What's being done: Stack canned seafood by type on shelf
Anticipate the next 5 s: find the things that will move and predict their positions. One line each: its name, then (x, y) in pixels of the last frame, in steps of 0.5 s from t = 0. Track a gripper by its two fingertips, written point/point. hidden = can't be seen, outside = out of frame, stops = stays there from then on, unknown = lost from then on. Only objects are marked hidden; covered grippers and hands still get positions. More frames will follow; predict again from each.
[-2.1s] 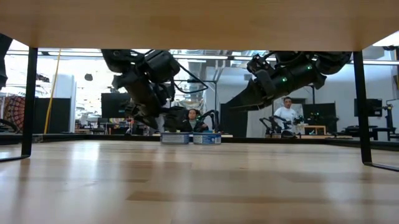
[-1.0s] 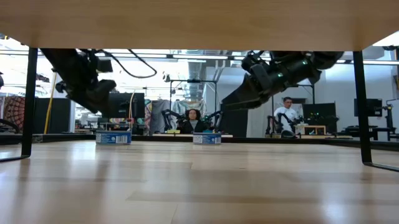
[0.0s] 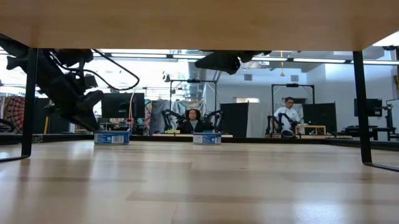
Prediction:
blue seafood can: (112, 138) (112, 133) (101, 130) (84, 133) (86, 136) (86, 136) (86, 136) (84, 135) (105, 130) (122, 135) (122, 137)
left gripper: (100, 131)/(95, 131) (98, 132)/(94, 132) (89, 138)/(85, 137) (89, 128)/(85, 127) (96, 120)/(94, 119) (86, 136)/(88, 131) (88, 137)/(88, 132) (86, 140)/(90, 135) (86, 141)/(90, 135) (101, 128)/(100, 126) (119, 120)/(116, 120)
right gripper: (194, 64)/(197, 67) (193, 56)/(196, 59) (195, 53)/(197, 57) (196, 54)/(198, 58) (195, 55)/(197, 59) (196, 53)/(198, 57) (195, 53)/(197, 57) (194, 51)/(197, 54) (195, 51)/(197, 55) (201, 58)/(201, 66) (210, 64)/(208, 78)

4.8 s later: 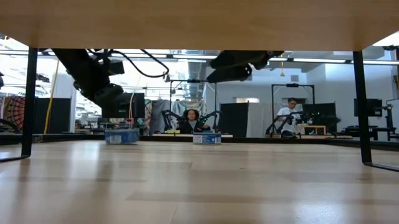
blue seafood can: (122, 137) (122, 137) (123, 138) (123, 138) (123, 138) (117, 134) (96, 128) (78, 127) (73, 127) (80, 127) (86, 128)
left gripper: (121, 118)/(117, 118) (117, 124)/(114, 123) (114, 129)/(110, 129) (116, 131)/(112, 131) (116, 131)/(111, 131) (109, 136)/(105, 135) (98, 140)/(94, 137) (103, 124)/(100, 122) (108, 111)/(106, 110) (96, 114)/(99, 112) (83, 125)/(89, 122)
right gripper: (209, 64)/(206, 80) (211, 63)/(210, 74) (213, 62)/(214, 67) (212, 60)/(215, 63) (211, 54)/(213, 58) (210, 51)/(213, 54) (210, 51)/(213, 54) (210, 52)/(212, 55) (210, 53)/(212, 57) (209, 57)/(212, 60) (208, 61)/(210, 64)

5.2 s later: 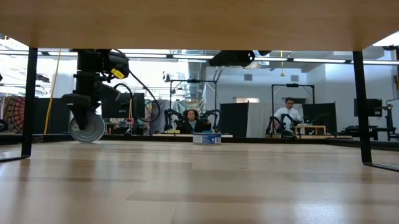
blue seafood can: (87, 128) (133, 98) (168, 72) hidden hidden hidden hidden hidden hidden hidden hidden
left gripper: (82, 130)/(88, 127) (132, 102)/(132, 99) (168, 77)/(166, 74) outside outside outside (183, 49)/(182, 51) (178, 57)/(176, 59) outside outside outside
right gripper: (208, 62)/(210, 65) (210, 60)/(212, 69) (206, 50)/(209, 54) outside outside outside outside outside outside outside outside

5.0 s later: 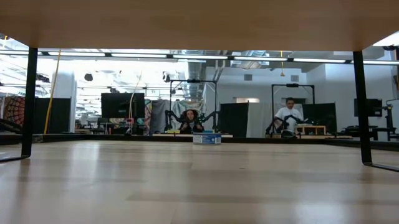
left gripper: outside outside outside outside outside outside (145, 56)/(140, 62) (143, 93)/(135, 95) (151, 102)/(143, 105) (152, 101)/(144, 105) (152, 99)/(145, 103)
right gripper: outside outside outside outside outside outside (236, 80)/(241, 93) (228, 111)/(231, 114) (213, 126)/(216, 127) (212, 128)/(216, 129) (211, 132)/(215, 133)

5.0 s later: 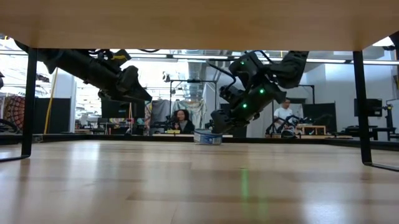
blue seafood can: (208, 138) (209, 137) (230, 140) (239, 141) (242, 141) (246, 137) (244, 130) (228, 130) (209, 130) (203, 130) (221, 105)
right gripper: (211, 132)/(215, 133) (213, 132)/(216, 133) (233, 133)/(237, 133) (246, 132)/(253, 132) (252, 132)/(260, 133) (255, 137)/(263, 137) (260, 134)/(268, 134) (259, 113)/(262, 114) (214, 115)/(219, 118) (196, 131)/(201, 129) (216, 105)/(219, 105)

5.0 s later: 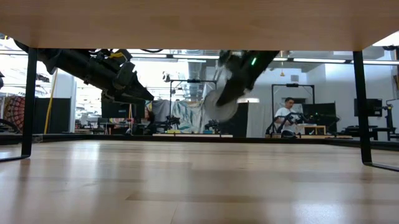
left gripper: (155, 99)/(147, 103) (165, 72)/(158, 81) outside outside outside outside outside outside outside outside outside

